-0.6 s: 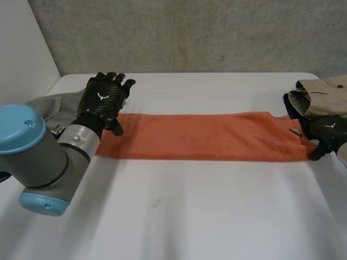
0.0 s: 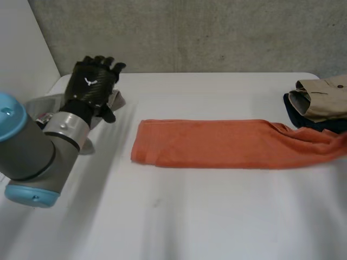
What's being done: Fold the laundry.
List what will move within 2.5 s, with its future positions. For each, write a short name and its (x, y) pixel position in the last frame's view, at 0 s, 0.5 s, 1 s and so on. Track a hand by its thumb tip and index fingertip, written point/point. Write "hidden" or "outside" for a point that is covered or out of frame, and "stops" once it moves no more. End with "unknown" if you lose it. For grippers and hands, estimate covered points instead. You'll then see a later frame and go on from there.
orange towel: (237, 145) (184, 141) (187, 142) (189, 142) (197, 146) (168, 150)
left robot hand: (112, 120)/(124, 66) (89, 110)/(96, 52) (120, 130)/(129, 82) (150, 151)/(162, 112) (134, 131)/(146, 84) (119, 123)/(128, 73)
right robot hand: outside (135, 140)/(131, 131) (182, 151)/(178, 130) (229, 163)/(224, 129) (254, 152)/(244, 128) (138, 148)/(130, 132)

